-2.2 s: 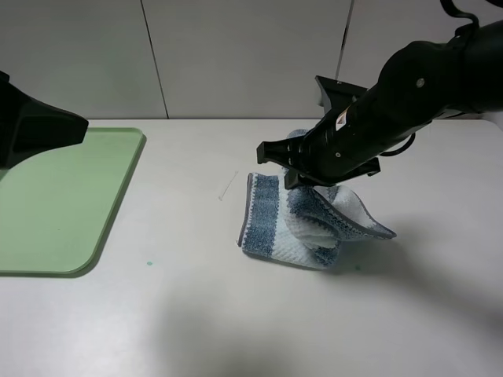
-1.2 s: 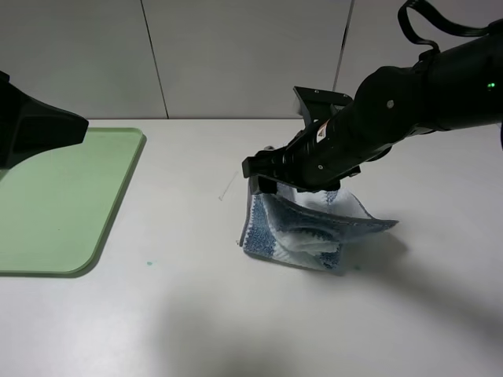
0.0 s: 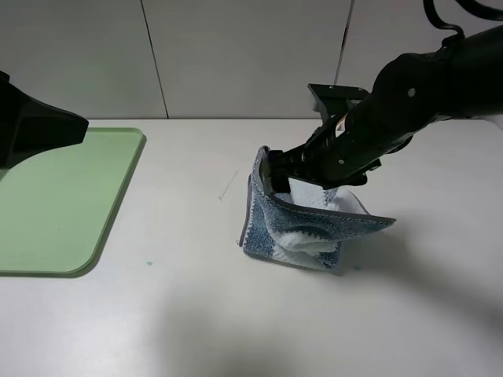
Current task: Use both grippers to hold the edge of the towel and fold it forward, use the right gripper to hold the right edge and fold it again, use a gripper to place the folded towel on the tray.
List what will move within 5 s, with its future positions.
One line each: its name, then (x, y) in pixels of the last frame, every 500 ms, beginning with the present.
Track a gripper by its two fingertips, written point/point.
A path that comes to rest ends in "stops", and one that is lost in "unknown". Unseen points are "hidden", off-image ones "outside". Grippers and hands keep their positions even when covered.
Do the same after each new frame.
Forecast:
right gripper: (276, 191)/(332, 187) (322, 197)/(383, 194) (342, 201)/(404, 208) (338, 203)/(397, 223) (334, 205)/(389, 237) (336, 204)/(387, 242) (340, 199)/(389, 238) (342, 199)/(393, 234) (343, 202)/(389, 232) (355, 211)/(377, 225) (359, 214)/(371, 222)

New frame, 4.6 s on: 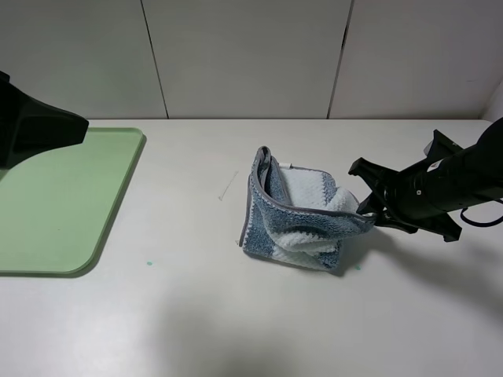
blue and white striped towel: (299, 215) (299, 215) (298, 215) (298, 214) (297, 213) (294, 212) (291, 212) (289, 213) (288, 214) (285, 214) (283, 214)
right gripper: (358, 212)/(374, 223) (360, 215)/(370, 222) (362, 216)/(366, 220) (359, 206)/(362, 210) (352, 176)/(356, 180) (346, 151)/(351, 155) (310, 144)/(314, 147) (287, 156)/(292, 160) (272, 165)/(277, 169) (266, 163)/(271, 167) (259, 162)/(264, 165)

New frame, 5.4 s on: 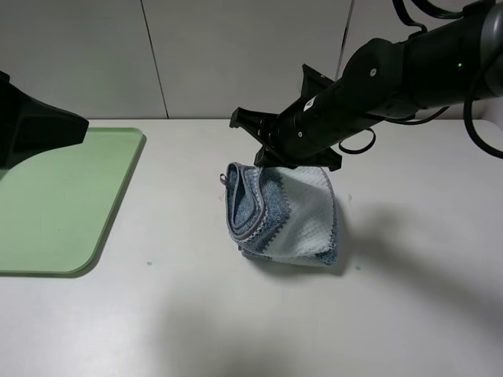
right gripper: (255, 163)/(259, 166) (242, 157)/(262, 164) (223, 151)/(279, 168) (224, 147)/(281, 160) (229, 143)/(284, 137) (259, 166)/(294, 166) (318, 175)/(340, 178) (383, 182)/(395, 186) (457, 162)/(465, 165) outside outside

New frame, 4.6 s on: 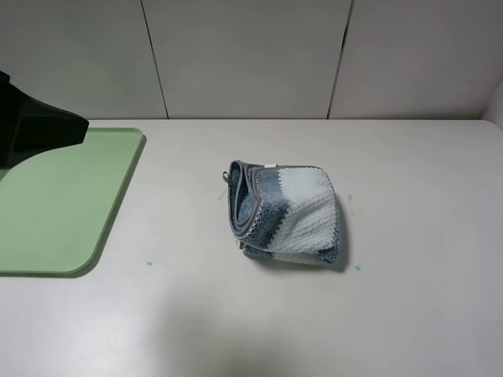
left gripper: (86, 130)/(82, 134) (86, 130)/(82, 134) (86, 130)/(82, 134) (86, 130)/(82, 134) (97, 128)/(91, 131) (129, 125)/(113, 129) (203, 131)/(155, 135) (248, 160)/(177, 162) (272, 181)/(205, 188) (273, 205)/(209, 211) (280, 215)/(219, 220)

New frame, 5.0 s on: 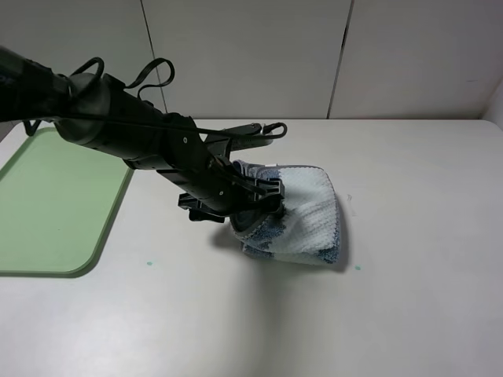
blue and white striped towel: (285, 213) (290, 214) (294, 215) (295, 216) (294, 216) (292, 215) (281, 207) (265, 198) (217, 184) (167, 176) (118, 174)
left gripper: (280, 215)/(219, 220) (290, 217)/(229, 220) (297, 219)/(236, 221) (296, 220)/(242, 222) (286, 220)/(253, 222) (277, 220)/(263, 221) (268, 209)/(253, 209) (253, 196)/(239, 195) (209, 183)/(194, 181) (160, 175)/(145, 173) (111, 173)/(96, 171)

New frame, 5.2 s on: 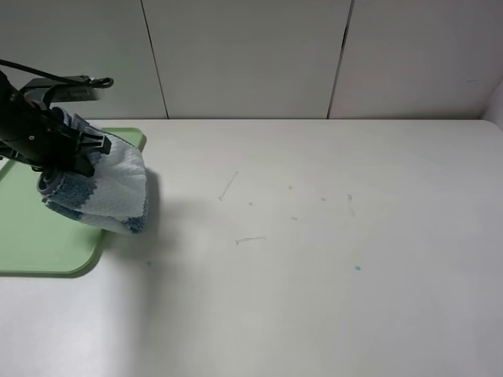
blue and white striped towel: (96, 174) (66, 172) (55, 180) (50, 187) (50, 196) (47, 199) stops
left gripper: (90, 173)/(75, 170) (57, 171)/(42, 169) (48, 181)/(33, 178) (44, 190)/(29, 187) (50, 195)/(8, 195) (20, 189)/(0, 189) outside outside outside outside outside

